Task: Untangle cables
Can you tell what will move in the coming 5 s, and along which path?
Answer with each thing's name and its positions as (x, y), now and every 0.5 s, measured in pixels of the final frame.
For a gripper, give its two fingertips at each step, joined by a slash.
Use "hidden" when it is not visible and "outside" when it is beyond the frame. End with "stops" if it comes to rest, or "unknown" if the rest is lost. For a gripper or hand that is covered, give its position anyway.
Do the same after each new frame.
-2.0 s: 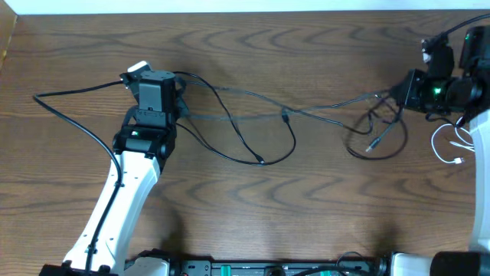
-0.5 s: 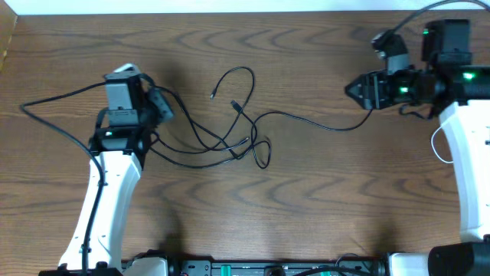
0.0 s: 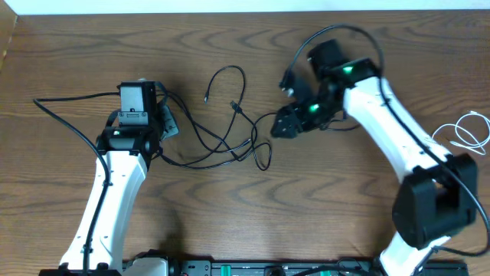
long black cable: (251, 130) (251, 130) (254, 125) (256, 120) (295, 90) (325, 90) (323, 94) (324, 98) (313, 104) (293, 111) (289, 113)
short black cable: (198, 133) (198, 133) (199, 132) (200, 132) (207, 140) (205, 140) (217, 137) (223, 136) stops
robot's left gripper: (157, 120)/(158, 119) (152, 122)/(154, 121) (152, 122)/(153, 121) (152, 122)/(153, 121) (155, 121)/(156, 121) (148, 112)/(170, 104) (151, 102)/(177, 94) (154, 110)/(179, 101) (160, 123)/(184, 114) stops
robot's right gripper: (273, 133)/(291, 127) (245, 144)/(268, 146) (239, 142)/(253, 145) (260, 122)/(260, 122) (425, 48)/(425, 48) (465, 56)/(465, 56) (488, 30)/(488, 30) outside (432, 28)/(432, 28) (301, 70)/(301, 70) (290, 91)/(290, 91)

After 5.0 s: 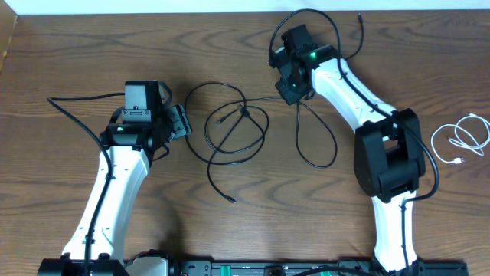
long black cable: (289, 113) (290, 113) (293, 112) (299, 110) (331, 126) (339, 132) (342, 135) (344, 134) (346, 130) stops
robot's right gripper: (290, 91)/(290, 91) (285, 107)/(301, 97) (296, 109)/(296, 109) (314, 69)/(314, 69) outside (464, 68)/(488, 80) (357, 80)/(382, 78) (273, 114)/(285, 99) (256, 115)/(266, 102) (259, 111)/(265, 105) (263, 109)/(263, 109)

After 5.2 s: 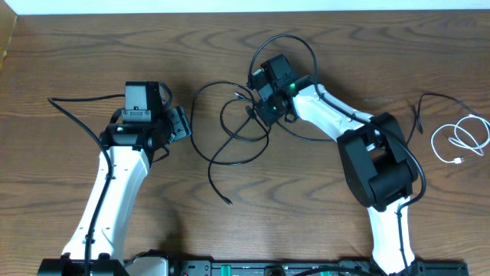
long black cable: (346, 127) (361, 103) (377, 82) (394, 79) (413, 96) (423, 119) (420, 123) (423, 124) (427, 120) (437, 111) (452, 101)
short black cable: (228, 136) (249, 113) (301, 78) (322, 68) (299, 71) stops
white cable: (462, 138) (462, 138) (460, 139) (454, 141) (444, 142) stops
robot's right gripper: (265, 109)/(265, 109) (321, 46)/(321, 46) outside outside outside outside (450, 64)/(471, 77) (395, 132)/(417, 150) (391, 140)/(405, 157) (402, 131)/(402, 131) outside

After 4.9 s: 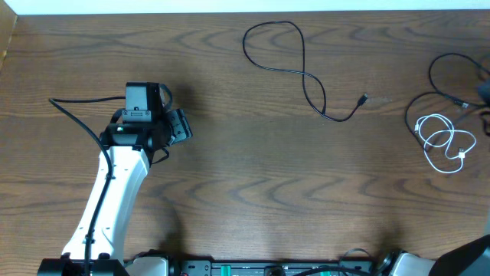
long black cable: (452, 100) (456, 105) (460, 118) stops
robot's right gripper: outside outside outside (341, 72)/(380, 66) (319, 58)/(354, 49) (294, 86)/(318, 79) (295, 75)/(326, 65) (294, 90)/(322, 81) (312, 109)/(316, 108) (308, 104)/(308, 104) (312, 79)/(312, 79)

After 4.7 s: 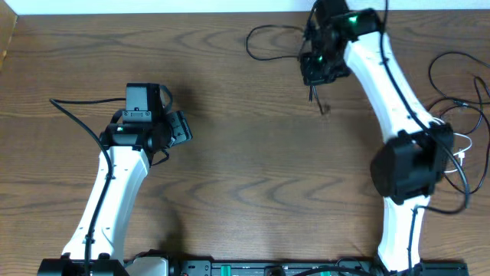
short black cable: (294, 61) (296, 64) (359, 69) (423, 75) (440, 84) (426, 96) (412, 107) stops
robot's right gripper: (310, 82)/(310, 82) (312, 80)/(312, 80) (394, 58)/(394, 58) outside (477, 70)/outside (382, 81)/(407, 84) (341, 95)/(369, 89) (361, 97)/(361, 97) (370, 97)/(370, 97) (384, 96)/(384, 96) (373, 93)/(397, 99)

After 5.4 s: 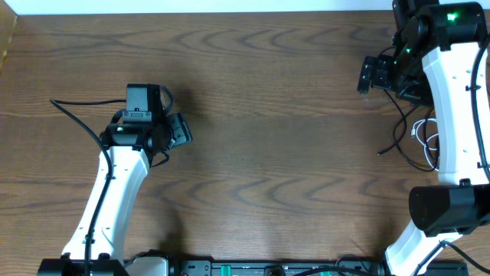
robot's left gripper: (161, 136)/(185, 128) (155, 136)/(180, 127) (144, 144)/(173, 137) (116, 168)/(148, 156) (107, 173)/(150, 156) stops
robot's right gripper: (365, 91)/(410, 101) (359, 77)/(408, 81) (370, 79)/(423, 80) (371, 115)/(421, 116) (372, 145)/(421, 145) (374, 180)/(422, 180) (389, 142)/(443, 142) (394, 142)/(448, 144) (397, 140)/(450, 145) (376, 152)/(422, 152) (384, 150)/(428, 157)

